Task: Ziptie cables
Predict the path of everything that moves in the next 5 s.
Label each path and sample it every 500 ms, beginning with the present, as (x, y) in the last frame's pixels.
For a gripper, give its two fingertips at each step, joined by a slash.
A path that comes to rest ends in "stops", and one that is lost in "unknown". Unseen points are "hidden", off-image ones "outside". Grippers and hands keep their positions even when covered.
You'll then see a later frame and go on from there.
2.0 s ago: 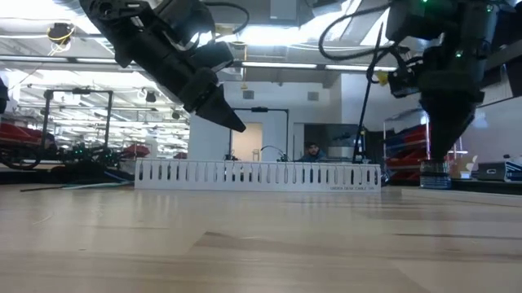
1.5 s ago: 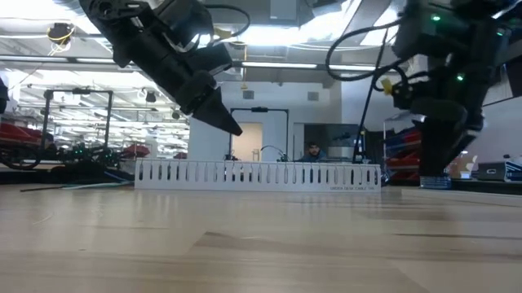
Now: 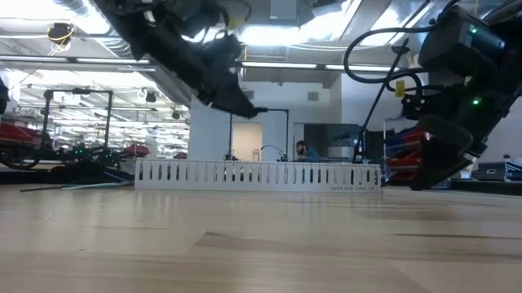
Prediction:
long white duct cover: (467, 196) (467, 196) (467, 196) (467, 196) (467, 196) (467, 196) (467, 196) (467, 196) (465, 196) (457, 198) (449, 199)
long black zip tie: (378, 98) (378, 98) (371, 96) stops
robot's left gripper: (251, 118)/(255, 116) (249, 134)/(255, 133) stops
robot's right gripper: (417, 193)/(423, 192) (412, 185)/(420, 183) (404, 149)/(410, 148) (400, 105)/(408, 106) (389, 116)/(401, 122) (402, 139)/(415, 144) (415, 173)/(434, 174) (416, 181)/(431, 179) (422, 200)/(438, 193) (409, 200)/(427, 197) (382, 187)/(391, 188)

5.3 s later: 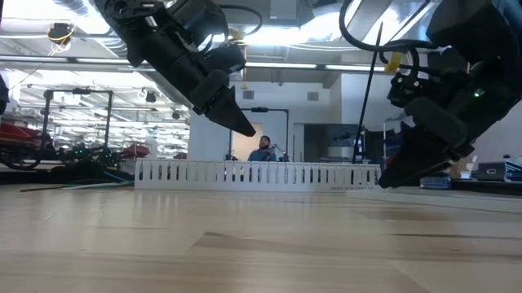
white slotted cable duct: (258, 176) (258, 176) (258, 176) (258, 176) (257, 176) (240, 175) (198, 175) (161, 175) (146, 175) stops
long white duct cover: (445, 200) (441, 199) (440, 199) (440, 199) (440, 199) (438, 199) (435, 199) (433, 199) (432, 199) (429, 201) (421, 203)
long black zip tie: (367, 96) (367, 96) (367, 96) (367, 96) (369, 96) (353, 95) (319, 91) (292, 85) (273, 83) (275, 84) (270, 84)
bundle of cables: (196, 184) (196, 184) (196, 184) (196, 184) (195, 184) (181, 184) (153, 184) (133, 184) (125, 184) stops
robot's left gripper: (250, 134)/(252, 135) (250, 135)/(252, 135) (255, 129)/(257, 129) (284, 110)/(291, 107) (302, 168)/(310, 169) (288, 181)/(289, 183) (233, 190)/(230, 191) (222, 193)/(215, 194) (222, 154)/(215, 157) (236, 154)/(232, 155) (238, 152)/(234, 153)
robot's right gripper: (381, 185)/(391, 186) (374, 212)/(388, 209) (373, 210)/(384, 207) (372, 209)/(383, 206) (370, 208)/(382, 205) (370, 208)/(382, 204) (361, 204)/(368, 198) (361, 205)/(367, 199) (359, 187)/(360, 182) (352, 175)/(355, 174) (335, 205)/(346, 205)

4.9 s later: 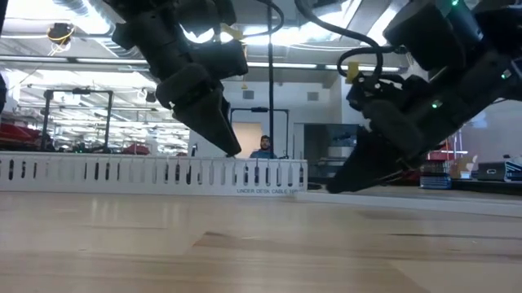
long white duct cover: (421, 203) (423, 206) (423, 207) (423, 207) (423, 206) (422, 196) (421, 171) (419, 172) (418, 174) stops
robot's left gripper: (237, 152)/(234, 154) (239, 151)/(236, 152) (238, 151)/(235, 152) (237, 151)/(235, 151) (240, 146)/(236, 144) (239, 146)/(235, 144) (242, 142)/(239, 142) (252, 143)/(252, 143) (256, 168)/(258, 169) (258, 152)/(261, 155) (258, 170)/(260, 172)
robot's right gripper: (334, 200)/(343, 200) (326, 180)/(334, 182) (318, 184)/(324, 190) (325, 222)/(333, 212) (327, 223)/(333, 212) (327, 212)/(332, 205) (319, 158)/(323, 156) (310, 160)/(310, 156) (309, 164)/(304, 158) (302, 156)/(297, 149) (305, 159)/(297, 157)

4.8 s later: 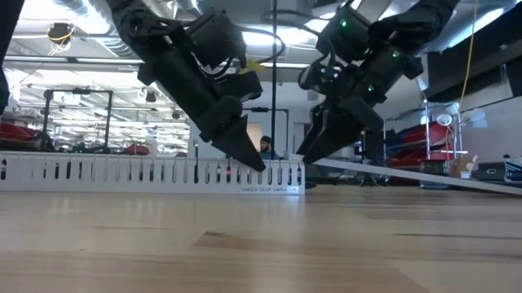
long white duct cover: (417, 176) (415, 177) (412, 177) (406, 178) (405, 179) (403, 172) (403, 170) (402, 170) (397, 169) stops
long black zip tie: (274, 84) (274, 84) (274, 84) (266, 84) (259, 84) (256, 84) (255, 84) (250, 84) (247, 83) (248, 82) (243, 83)
black zip tie: (197, 157) (197, 157) (197, 157) (193, 157) (193, 156) (191, 154) (191, 153) (190, 153) (185, 152) stops
robot's left gripper: (258, 170)/(260, 172) (260, 169)/(263, 170) (266, 179)/(268, 182) (264, 181)/(266, 184) (263, 177)/(265, 181) (258, 151)/(260, 151) (226, 152)/(225, 151) (232, 174)/(232, 177) (240, 186)/(239, 189) (244, 184)/(243, 186) (244, 167)/(243, 169)
robot's right gripper: (305, 161)/(299, 157) (304, 165)/(298, 163) (297, 167)/(292, 166) (286, 166)/(280, 165) (285, 165)/(280, 164) (284, 165)/(280, 164) (285, 166)/(280, 165) (282, 164)/(280, 165) (261, 159)/(263, 163) (256, 154)/(259, 159) (258, 155)/(259, 159)

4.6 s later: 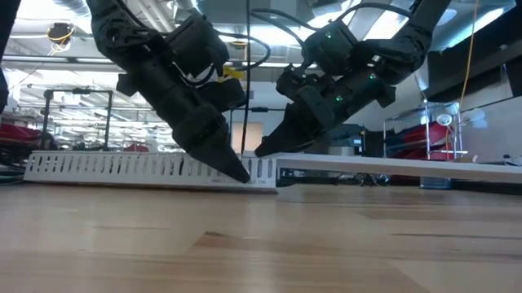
long white duct cover: (395, 167) (394, 167) (393, 168) (393, 168) (393, 168) (394, 168) (395, 168) (395, 168) (393, 166) (391, 167) (372, 167)
long black zip tie: (248, 81) (242, 84) (236, 86) (234, 88) (237, 87) (240, 87) (242, 86) (242, 86) (241, 86) (221, 105) hidden
robot's left gripper: (245, 182)/(244, 184) (245, 166)/(244, 167) (243, 167)/(242, 169) (230, 135)/(229, 133) (230, 150)/(224, 149) (231, 184)/(222, 188) (235, 188)/(229, 190) (234, 188)/(228, 190) (234, 188)/(228, 191) (235, 188)/(228, 191) (238, 186)/(231, 189)
robot's right gripper: (257, 154)/(259, 159) (258, 155)/(259, 159) (258, 156)/(261, 161) (260, 149)/(263, 155) (259, 149)/(263, 154) (259, 150)/(263, 154) (272, 141)/(274, 145) (281, 153)/(284, 158) (285, 176)/(287, 177) (272, 174)/(274, 176) (234, 172)/(239, 174)

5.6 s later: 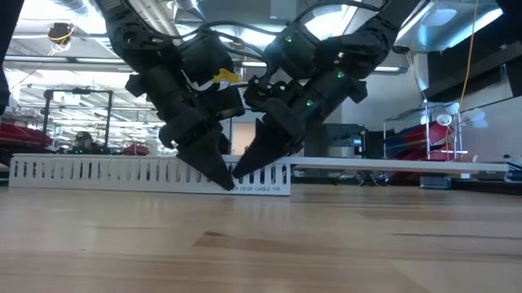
white slotted cable duct: (150, 174) (138, 173) (148, 166) (147, 171) (145, 172) (142, 173) (141, 173) (141, 173) (138, 173) (133, 173) (132, 171)
long white duct cover: (364, 164) (362, 164) (364, 168) (365, 167) (365, 166) (364, 163) (361, 163) (358, 163) (346, 162) (319, 160) (318, 159)
long black zip tie: hidden hidden (181, 132) (164, 146) (165, 161) (167, 166) (167, 168) (167, 168) (163, 168) (153, 171) (148, 164)
black zip tie: hidden hidden (188, 138) (184, 140) (187, 134) (187, 135) (187, 134) (188, 134) (184, 134) (177, 132) (175, 130)
bundle of cables: (124, 182) (114, 181) (122, 174) (120, 179) (119, 180) (117, 181) (117, 181) (117, 181) (113, 181) (109, 181) (108, 179)
robot's left gripper: (236, 188)/(231, 189) (234, 180)/(227, 180) (226, 127)/(218, 123) (180, 153)/(166, 151) (175, 174)/(162, 175) (187, 185)/(178, 185) (188, 184)/(180, 184) (188, 184)/(180, 184) (187, 185)/(179, 185) (186, 186)/(177, 186) (188, 180)/(177, 179)
robot's right gripper: (242, 195)/(246, 196) (234, 189)/(239, 191) (238, 193)/(244, 197) (240, 194)/(245, 198) (240, 194)/(245, 198) (231, 180)/(236, 187) (230, 172)/(235, 180) (248, 168)/(249, 170) (238, 164)/(240, 166) (205, 167)/(211, 171) (202, 166)/(210, 171)

